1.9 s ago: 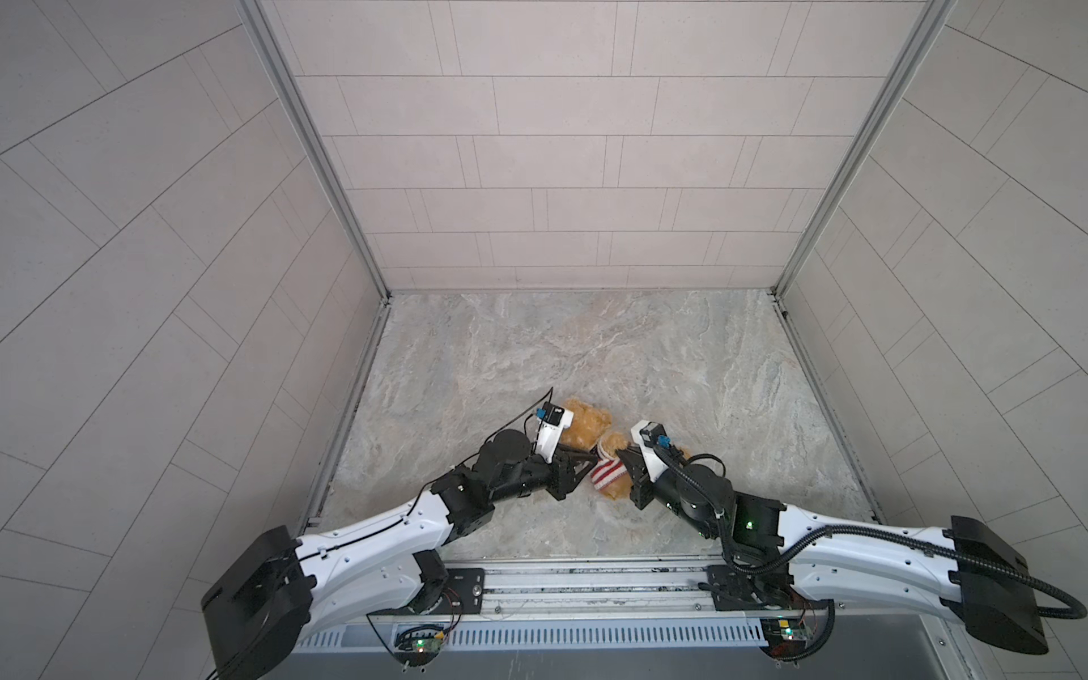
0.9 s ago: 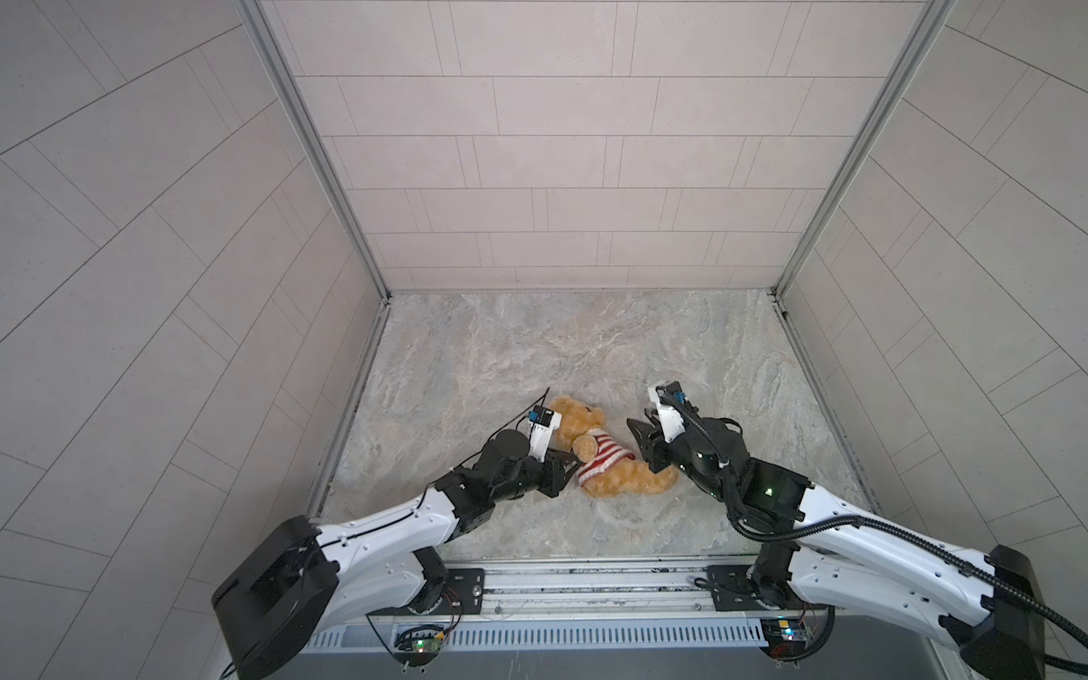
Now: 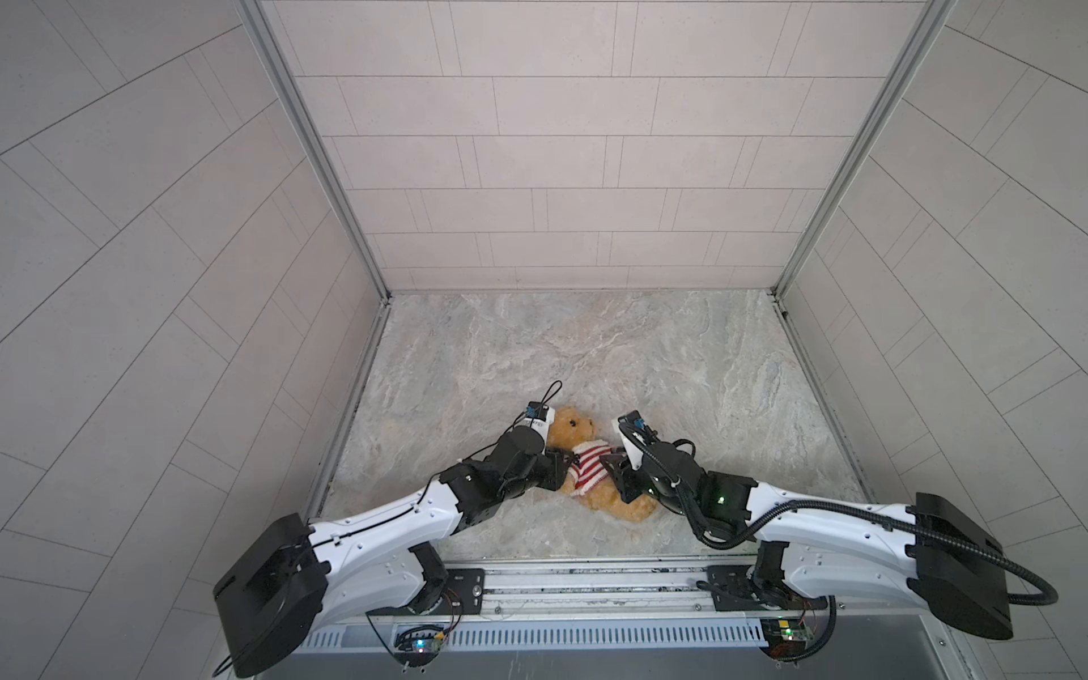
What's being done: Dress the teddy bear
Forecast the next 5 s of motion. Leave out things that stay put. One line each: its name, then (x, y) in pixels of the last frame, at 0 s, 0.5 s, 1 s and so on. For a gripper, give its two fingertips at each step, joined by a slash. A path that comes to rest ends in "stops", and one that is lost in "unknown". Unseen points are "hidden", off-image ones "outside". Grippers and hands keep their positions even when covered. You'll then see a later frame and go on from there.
brown teddy bear: (597, 466) (599, 464) (591, 462) (583, 462) (580, 462) (574, 461) (564, 457) (558, 458) stops
red and white striped sweater: (592, 464) (594, 460) (588, 459) (581, 458) (579, 458) (576, 458) (571, 457) stops
left gripper: (575, 456)/(571, 466) (576, 448)/(573, 458) (577, 445)/(575, 459) (576, 452)/(573, 467) (570, 456)/(567, 470) (564, 454)/(561, 467) (561, 445)/(557, 459) (564, 438)/(558, 456) (567, 448)/(560, 466) (559, 449)/(553, 466) (555, 449)/(549, 466)
right gripper: (598, 456)/(604, 464) (615, 439)/(620, 448) (596, 455)/(601, 464) (580, 454)/(585, 465) (594, 447)/(599, 457) (597, 450)/(602, 460) (587, 452)/(592, 462) (583, 453)/(587, 462) (592, 453)/(596, 461) stops

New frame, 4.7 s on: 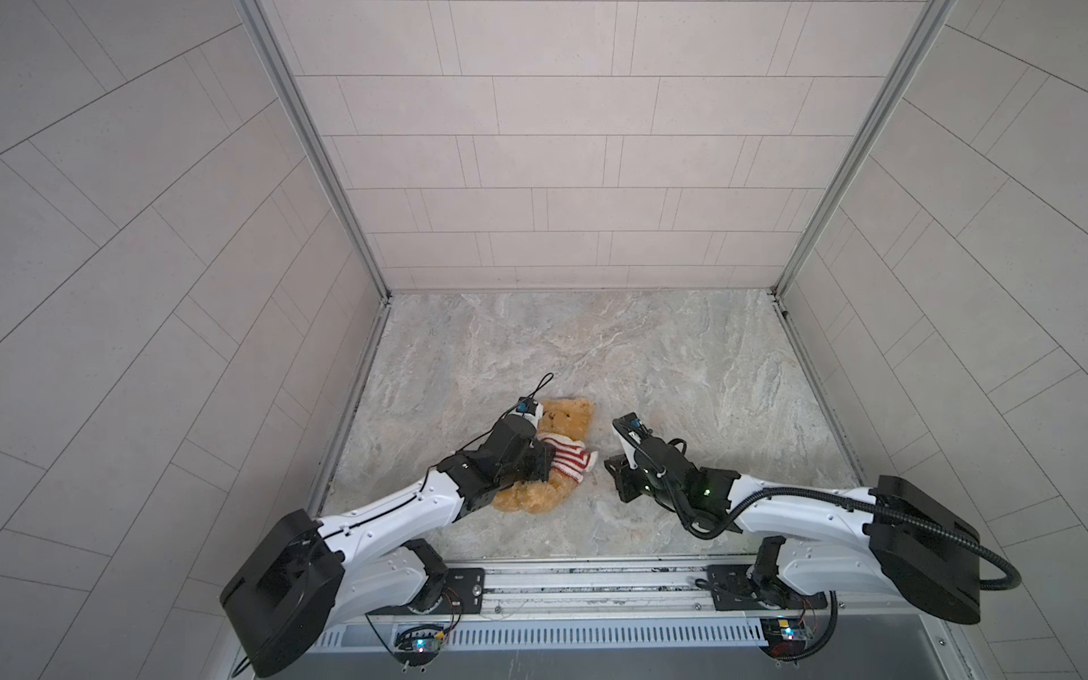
red and white striped sweater: (564, 456) (561, 456) (558, 456) (556, 454) (554, 455) (551, 459) stops
right gripper: (604, 461)/(609, 469) (589, 455)/(593, 465) (576, 454)/(580, 462) (570, 454)/(574, 464) (570, 453)/(575, 463) (565, 454)/(569, 464) (565, 457)/(569, 466) (566, 459)/(569, 468) stops

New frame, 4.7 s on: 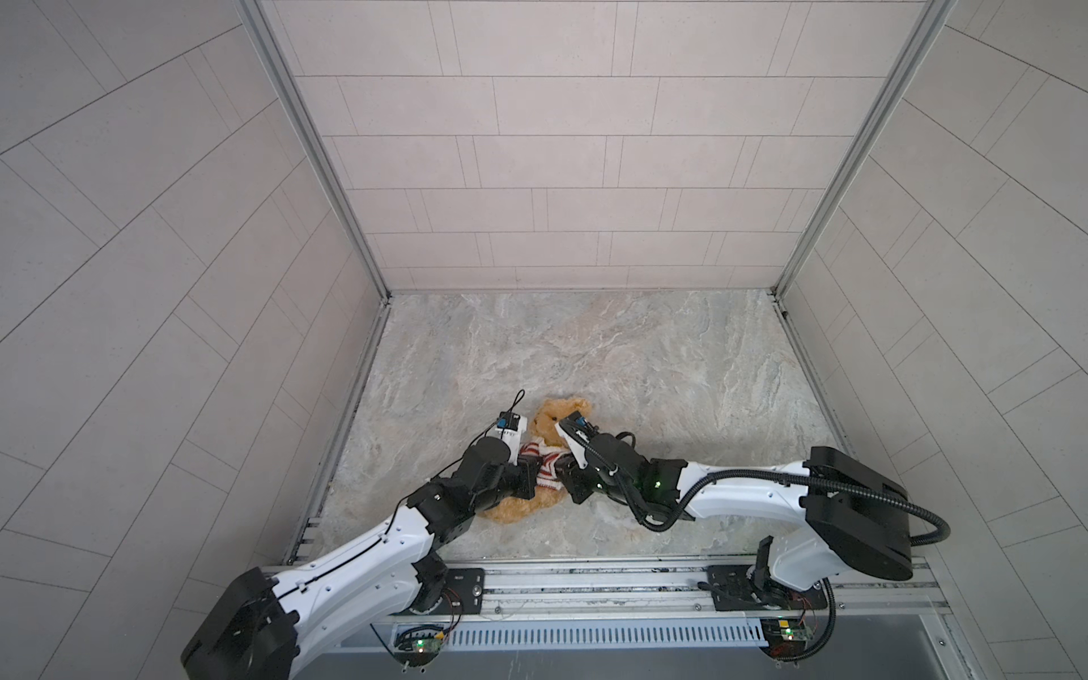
brown teddy bear: (542, 461) (542, 461) (559, 462) (570, 458) (577, 455) (585, 451) (593, 453) (600, 457) stops
red and white striped sweater: (544, 464) (544, 464) (563, 464) (575, 458) (582, 455) (588, 451) (592, 454) (594, 458) (588, 464) stops
left gripper: (541, 459)/(537, 471) (542, 457)/(539, 469) (556, 456)/(551, 466) (554, 455)/(551, 466) (570, 457)/(566, 468) (586, 460)/(581, 470) (580, 455)/(576, 464) (569, 449)/(565, 456) (564, 449)/(561, 456) (570, 452)/(568, 457) (573, 451)/(570, 457)
right gripper: (554, 462)/(558, 471) (559, 457)/(563, 467) (575, 462)/(578, 471) (595, 453)/(599, 465) (601, 451)/(605, 463) (607, 449)/(610, 461) (608, 450)/(613, 462) (605, 455)/(612, 464) (596, 466)/(603, 475) (586, 478)/(593, 486) (578, 480)/(585, 489)

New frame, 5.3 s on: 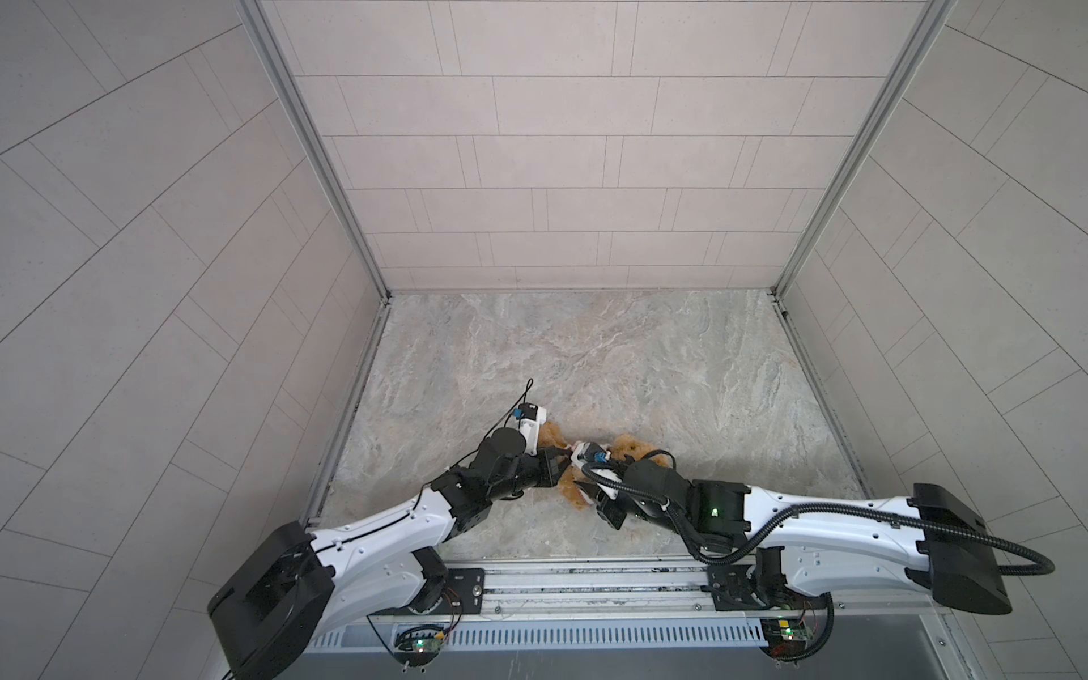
brown teddy bear: (597, 464) (597, 462) (597, 462) (598, 466) (602, 462) (606, 456) (610, 447) (615, 443) (619, 441) (620, 440) (627, 448)
red and white striped sweater: (588, 467) (588, 469) (588, 471) (588, 473) (592, 469) (595, 462) (597, 451) (601, 445) (606, 443) (613, 444) (617, 450)
left gripper: (573, 450)/(571, 457) (571, 450)/(569, 457) (571, 450)/(568, 457) (566, 445)/(563, 452) (573, 448)/(570, 455) (580, 449)/(577, 456) (586, 449)/(584, 456) (595, 450)/(593, 457) (604, 447)/(601, 454) (605, 445)/(602, 452) (592, 446)/(588, 453)
right gripper: (575, 481)/(581, 490) (573, 477)/(580, 488) (575, 473)/(583, 486) (605, 449)/(610, 459) (602, 437)/(607, 449) (603, 427)/(608, 447) (608, 417)/(612, 453) (613, 414)/(615, 458) (616, 415)/(615, 460) (628, 412)/(628, 456) (663, 415)/(662, 458)

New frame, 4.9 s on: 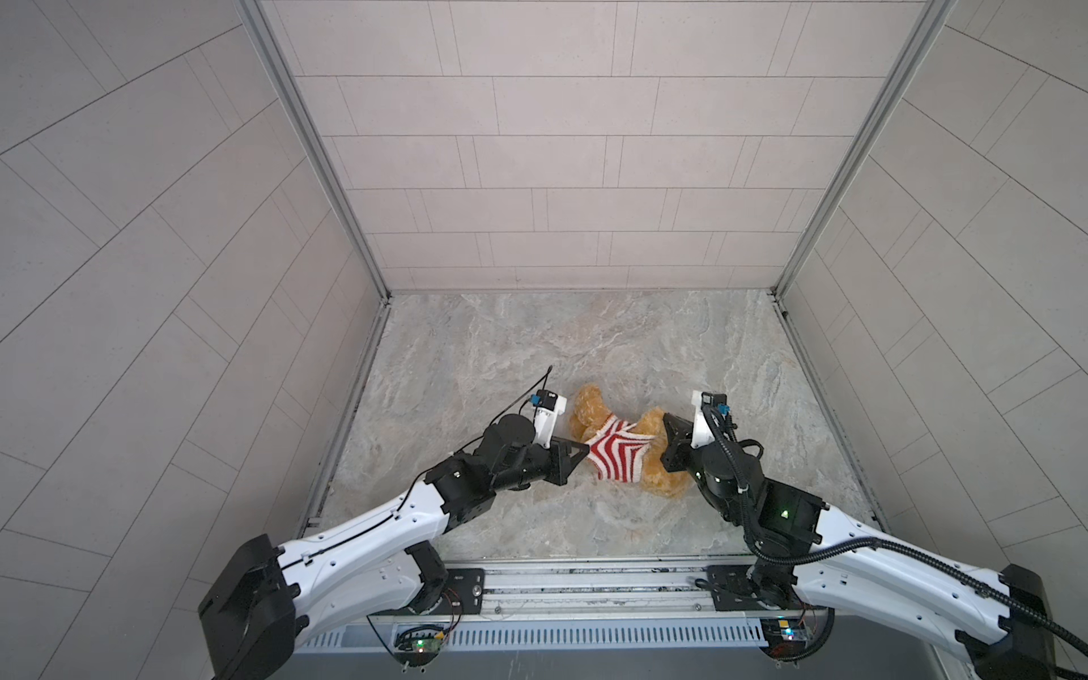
left gripper: (592, 445)/(588, 452) (592, 447)/(589, 454) (597, 445)/(593, 452) (604, 433)/(599, 442) (610, 428)/(605, 436) (608, 442)/(603, 451) (606, 455)/(601, 465) (608, 457)/(603, 467) (612, 454)/(607, 465) (600, 447)/(596, 456) (586, 442)/(583, 448)
right gripper: (663, 415)/(663, 459) (661, 417)/(660, 456) (663, 416)/(661, 452) (655, 443)/(660, 470) (651, 462)/(660, 481) (652, 459)/(660, 479) (653, 456)/(660, 478) stops

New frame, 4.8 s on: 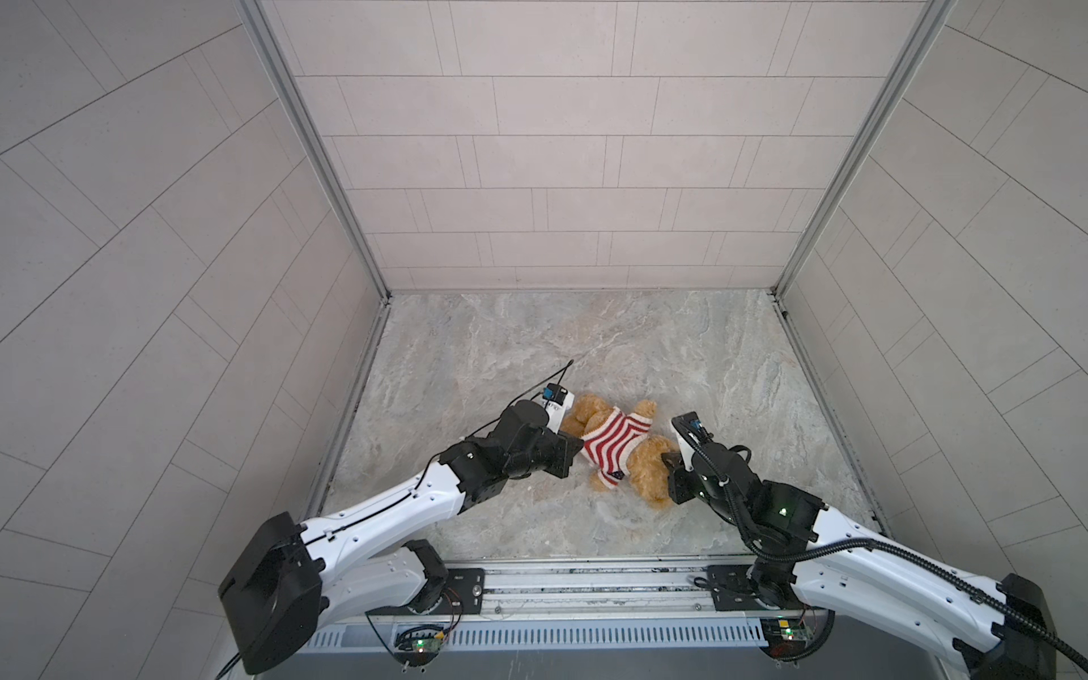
brown teddy bear: (620, 449) (619, 449) (614, 446) (608, 439) (607, 436) (608, 435) (607, 442) (605, 445) (605, 442) (598, 442) (582, 455)
red and white striped sweater: (614, 444) (614, 445) (609, 443) (602, 437) (601, 434) (601, 431) (596, 439) (595, 442) (596, 437) (593, 438) (577, 448)
right gripper: (661, 454)/(668, 476) (658, 456)/(665, 476) (650, 449)/(659, 470) (643, 441)/(655, 465) (642, 438)/(653, 463) (643, 436)/(653, 461) (642, 435)/(653, 459) (635, 448)/(647, 469) (631, 464)/(643, 481) (637, 459)/(645, 478) (653, 449)/(657, 474)

